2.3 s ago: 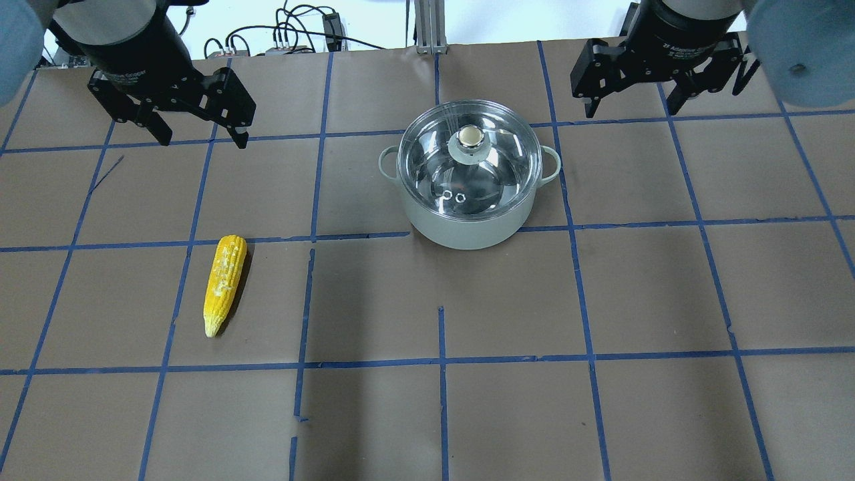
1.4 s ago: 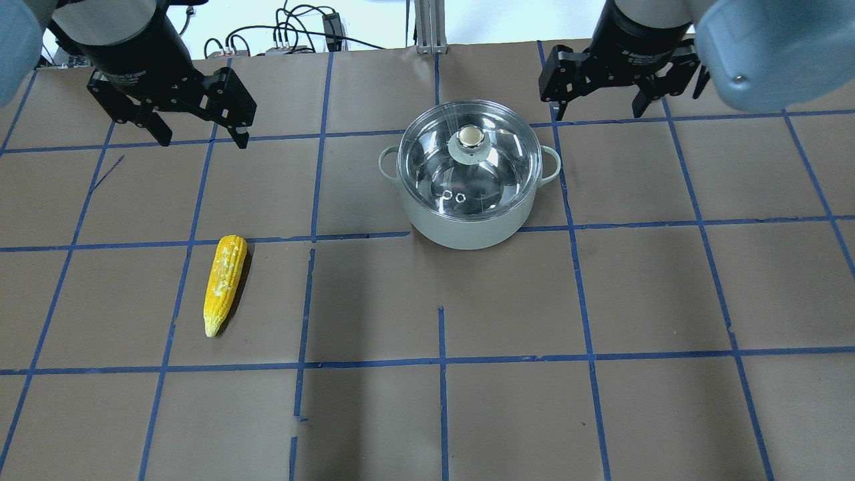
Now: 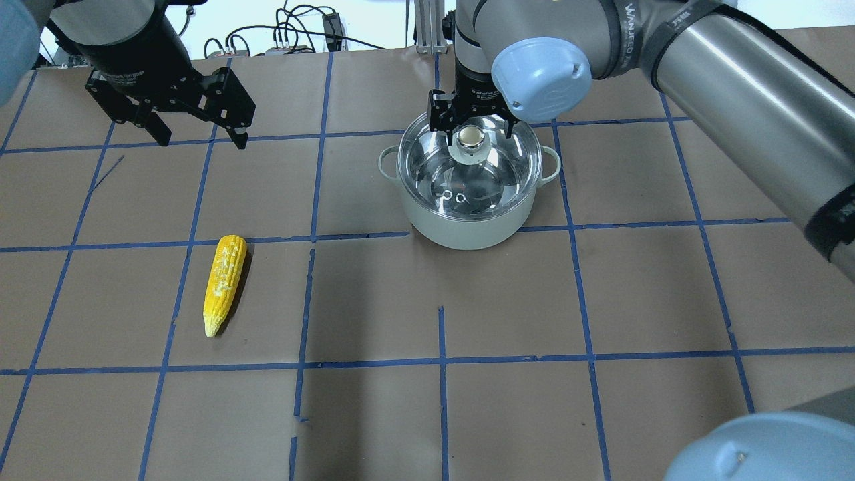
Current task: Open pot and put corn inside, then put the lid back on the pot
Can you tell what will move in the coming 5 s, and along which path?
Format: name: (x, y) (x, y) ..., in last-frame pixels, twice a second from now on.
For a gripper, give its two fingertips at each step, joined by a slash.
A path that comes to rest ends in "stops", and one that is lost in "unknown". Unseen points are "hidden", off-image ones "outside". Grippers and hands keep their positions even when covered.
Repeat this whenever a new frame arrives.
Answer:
glass pot lid: (470, 159) (470, 159) (470, 159) (470, 159) (470, 159) (470, 159) (470, 159) (471, 157) (493, 144) (557, 114) (620, 85)
robot's right gripper: (451, 142)/(504, 136) (449, 145)/(501, 139) (446, 151)/(495, 145) (447, 149)/(494, 143) (448, 141)/(495, 134) (452, 139)/(498, 131) (447, 144)/(492, 136) (456, 144)/(483, 139) (459, 120)/(489, 114) (528, 41)/(565, 33) (637, 16)/(680, 9)

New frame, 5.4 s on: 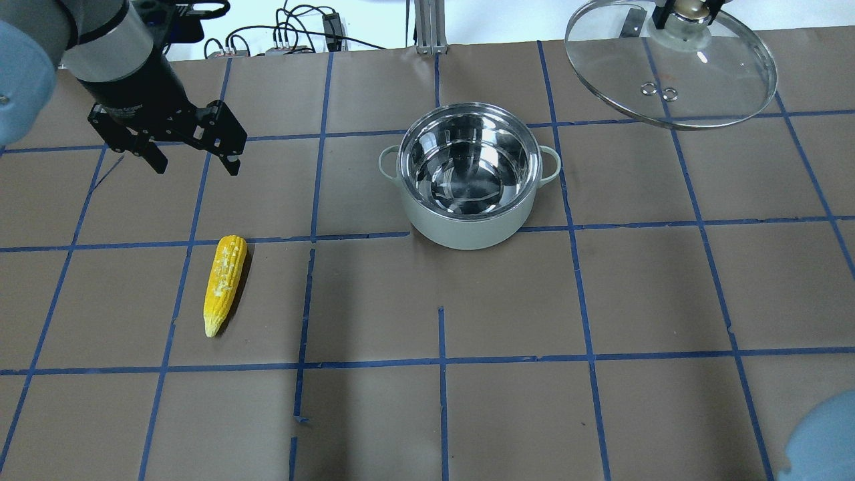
glass pot lid: (671, 61) (692, 58) (704, 53) (711, 49) (718, 45) (716, 46) (715, 48) (712, 50) (709, 52) (706, 53) (664, 65)
yellow corn cob: (224, 285) (224, 285) (224, 285) (225, 284) (238, 270) (279, 228) (320, 187) (363, 180) (407, 173) (450, 166) (474, 172)
robot's left gripper: (165, 167)/(233, 168) (178, 219)/(231, 222) (199, 250)/(244, 256) (203, 266)/(245, 270) (215, 262)/(235, 264) (247, 221)/(259, 222) (313, 164)/(327, 163) (406, 133)/(420, 132) (444, 132)/(456, 131) (426, 127)/(465, 125) (366, 109)/(418, 104)
robot's right gripper: (658, 24)/(699, 22) (684, 19)/(725, 19) (693, 18)/(734, 18) (698, 13)/(739, 13) (704, 8)/(746, 6) (702, 13)/(743, 11) (701, 14)/(742, 12) (700, 15)/(742, 13) (699, 13)/(740, 11) (692, 18)/(734, 16) (666, 30)/(706, 27)

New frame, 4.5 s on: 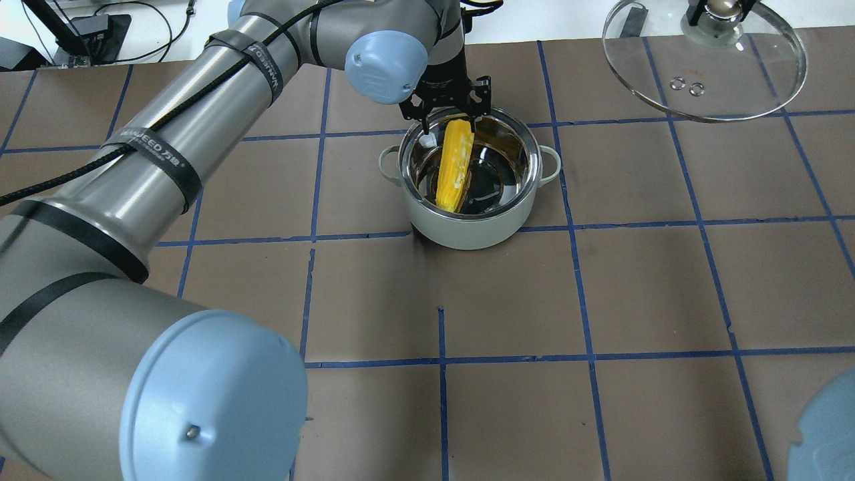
glass pot lid: (705, 53) (660, 67) (596, 96) (538, 128) (496, 150) (478, 157) (466, 160) stops
yellow corn cob: (454, 166) (476, 172) (485, 175) stops
robot's left gripper: (423, 126)/(463, 124) (358, 106)/(411, 101) (241, 107)/(299, 107) (170, 145)/(238, 146) (161, 114)/(233, 115) (179, 120)/(250, 123) stops
robot's right gripper: (692, 19)/(733, 17) (660, 32)/(700, 29) (580, 69)/(616, 68) (523, 107)/(555, 107) (482, 128)/(513, 127) (456, 141)/(486, 140) (451, 144)/(480, 143) (452, 146)/(481, 145) (455, 146)/(483, 145) (454, 143)/(482, 142) (454, 139)/(483, 138)

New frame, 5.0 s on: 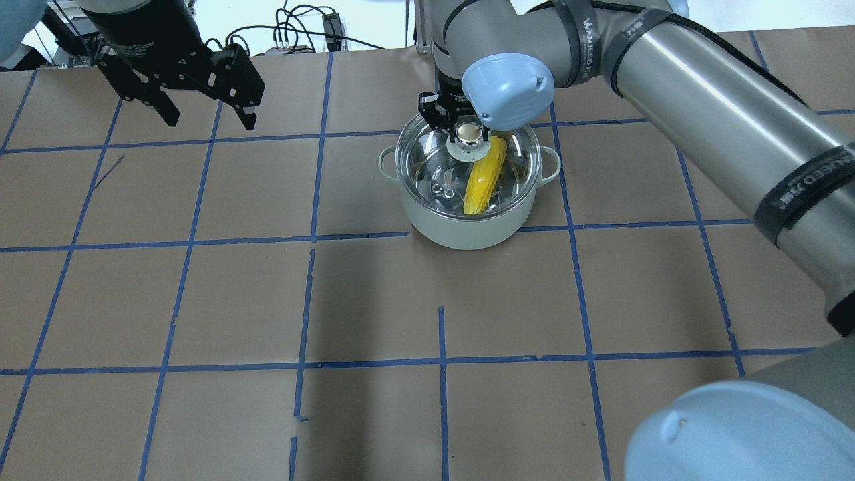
robot's right gripper: (454, 139)/(483, 138) (454, 139)/(483, 137) (445, 134)/(490, 132) (446, 122)/(500, 121) (504, 83)/(567, 81) (583, 109)/(655, 107) (600, 159)/(674, 156) (593, 134)/(665, 131) (590, 122)/(660, 119) (587, 102)/(656, 99) (585, 102)/(653, 99)

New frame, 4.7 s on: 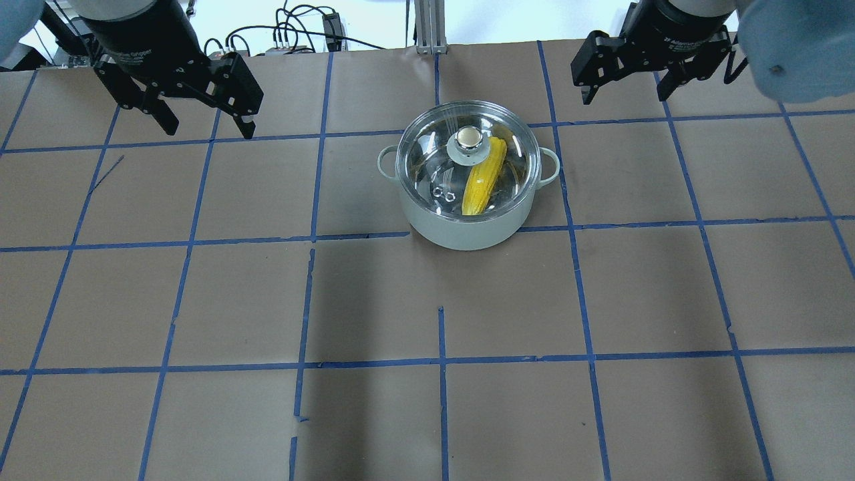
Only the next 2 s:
robot's right gripper: (586, 99)/(655, 96) (584, 102)/(652, 99) (588, 103)/(658, 100) (593, 118)/(665, 115) (595, 123)/(667, 120)

